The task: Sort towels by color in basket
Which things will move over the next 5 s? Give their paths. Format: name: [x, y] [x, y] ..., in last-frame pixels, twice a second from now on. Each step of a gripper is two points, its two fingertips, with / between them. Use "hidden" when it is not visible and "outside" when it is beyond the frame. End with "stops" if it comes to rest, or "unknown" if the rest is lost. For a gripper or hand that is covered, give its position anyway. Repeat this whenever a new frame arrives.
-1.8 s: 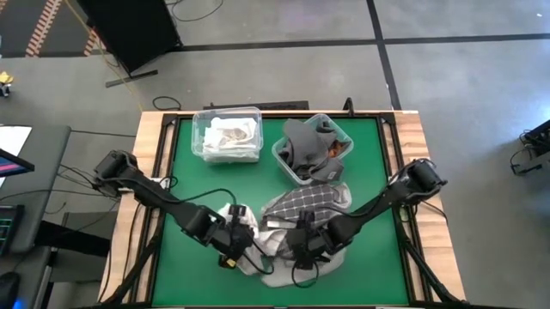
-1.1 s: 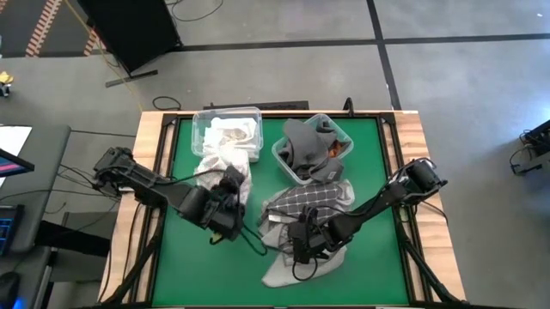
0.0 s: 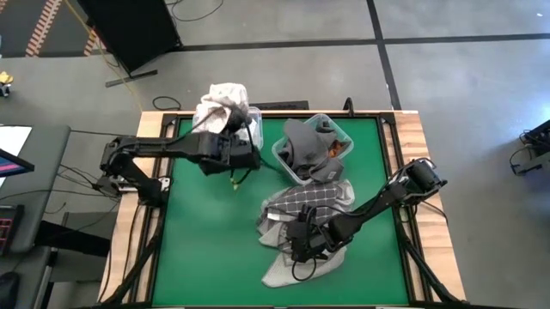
white towel with pink stripes: [222, 110] [231, 99] [235, 101] [231, 122] [229, 134] stops
robot's left gripper: [230, 111]/[229, 112] [254, 72]/[253, 73] [250, 99]/[250, 101] [238, 117]/[238, 118] [239, 119]/[240, 120] [238, 133]/[240, 134] [237, 142]/[238, 143] [236, 135]/[241, 139] [230, 118]/[242, 124] [234, 126]/[243, 137] [249, 183]/[251, 198]

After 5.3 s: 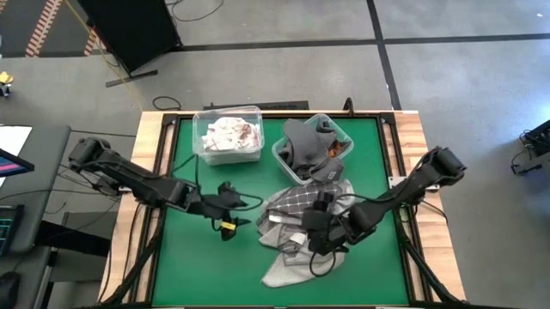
dark grey checked towel: [296, 211] [296, 211] [295, 211] [295, 210] [296, 211] [293, 196] [299, 196] [292, 218] [289, 229] [307, 238] [309, 236]
robot's left gripper: [249, 205]/[251, 220] [247, 208]/[249, 221] [249, 212]/[250, 227] [259, 219]/[260, 234] [263, 217]/[266, 232] [263, 218]/[265, 232] [262, 207]/[264, 224] [265, 185]/[269, 205] [291, 215]/[283, 240] [315, 242]/[301, 266] [322, 222]/[315, 245]
robot's right gripper: [300, 224]/[304, 208] [293, 219]/[296, 204] [290, 202]/[294, 192] [290, 192]/[290, 192] [288, 195]/[288, 195] [309, 159]/[309, 159] [316, 162]/[316, 162] [299, 199]/[299, 199] [278, 203]/[278, 203] [273, 190]/[273, 190] [277, 198]/[277, 198]

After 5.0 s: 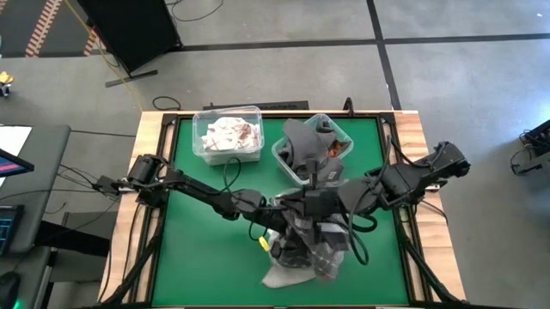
dark grey checked towel: [309, 236] [306, 230] [304, 221] [299, 217] [293, 219] [284, 222] [280, 216] [286, 200] [292, 183] [297, 171] [302, 160]
robot's left gripper: [322, 223]/[314, 247] [319, 228]/[319, 229] [305, 210]/[305, 210] [288, 210]/[288, 210] [285, 219]/[285, 219] [287, 224]/[287, 224] [286, 224]/[286, 224] [282, 218]/[282, 221] [258, 198]/[257, 209] [252, 197]/[252, 209] [252, 197]/[252, 209]
robot's right gripper: [277, 197]/[277, 197] [284, 210]/[284, 210] [322, 243]/[321, 243] [316, 230]/[316, 225] [291, 221]/[297, 200] [270, 236]/[270, 214] [260, 225]/[260, 213] [260, 220]/[260, 215] [283, 193]/[284, 189] [323, 153]/[325, 149] [329, 142]/[331, 138]

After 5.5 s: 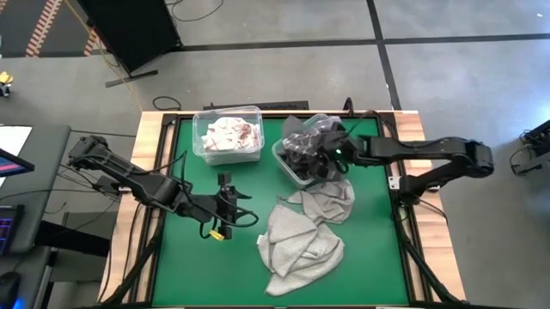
robot's left gripper: [252, 198]/[253, 210] [251, 201]/[252, 213] [251, 201]/[251, 213] [251, 201]/[251, 213] [251, 201]/[251, 213] [251, 201]/[251, 213] [261, 178]/[263, 190] [282, 146]/[285, 156] [306, 147]/[307, 157] stops
robot's right gripper: [311, 147]/[313, 144] [304, 158]/[305, 155] [301, 165]/[304, 161] [302, 158]/[307, 149] [312, 154]/[317, 144] [317, 151]/[322, 141] [313, 153]/[315, 150] [308, 161]/[308, 160] [310, 164]/[311, 163] [319, 155]/[321, 150] [307, 157]/[311, 149]

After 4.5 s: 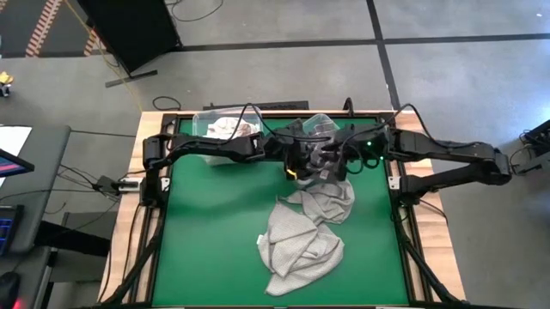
light grey waffle towel: [288, 238] [288, 238] [288, 238] [288, 238] [288, 238] [288, 238] [290, 236] [286, 229] [264, 228] [253, 223] [253, 211]
robot's left gripper: [308, 149]/[309, 159] [308, 149]/[309, 159] [287, 145]/[288, 156] [257, 187]/[255, 199] [264, 227]/[260, 238] [273, 249]/[267, 262] [279, 253]/[272, 266] [267, 247]/[267, 248] [257, 221]/[257, 221] [248, 212]/[248, 213] [249, 208]/[249, 210]
robot's right gripper: [319, 155]/[321, 150] [307, 157]/[311, 149] [308, 157]/[311, 152] [312, 149]/[315, 144] [324, 150]/[326, 144] [323, 176]/[324, 166] [317, 184]/[319, 170] [315, 196]/[316, 181] [322, 228]/[320, 212] [317, 234]/[316, 220] [316, 235]/[314, 220]

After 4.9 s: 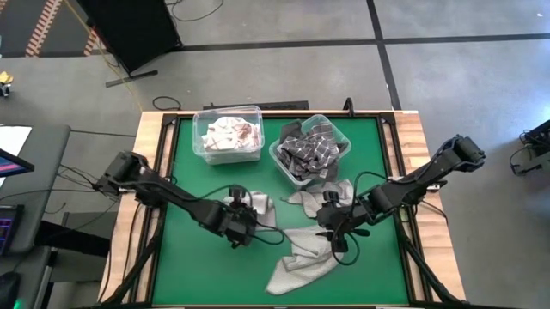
light grey waffle towel: [253, 211] [255, 210] [258, 210] [259, 212] [252, 188] [241, 134] [231, 118] [227, 134] [226, 140] stops
robot's left gripper: [249, 208]/[249, 209] [255, 205]/[254, 220] [254, 202]/[254, 219] [256, 214]/[255, 216] [255, 194]/[255, 196] [232, 122]/[234, 124] [232, 113]/[233, 115] [231, 135]/[233, 137] [231, 131]/[237, 136] [232, 118]/[241, 128] [241, 140]/[246, 154]
robot's right gripper: [316, 235]/[314, 220] [316, 235]/[314, 220] [314, 236]/[312, 221] [313, 236]/[311, 221] [311, 236]/[309, 221] [310, 236]/[309, 220] [311, 239]/[309, 224] [312, 242]/[310, 226] [312, 242]/[310, 226] [313, 242]/[311, 226] [327, 246]/[325, 231]

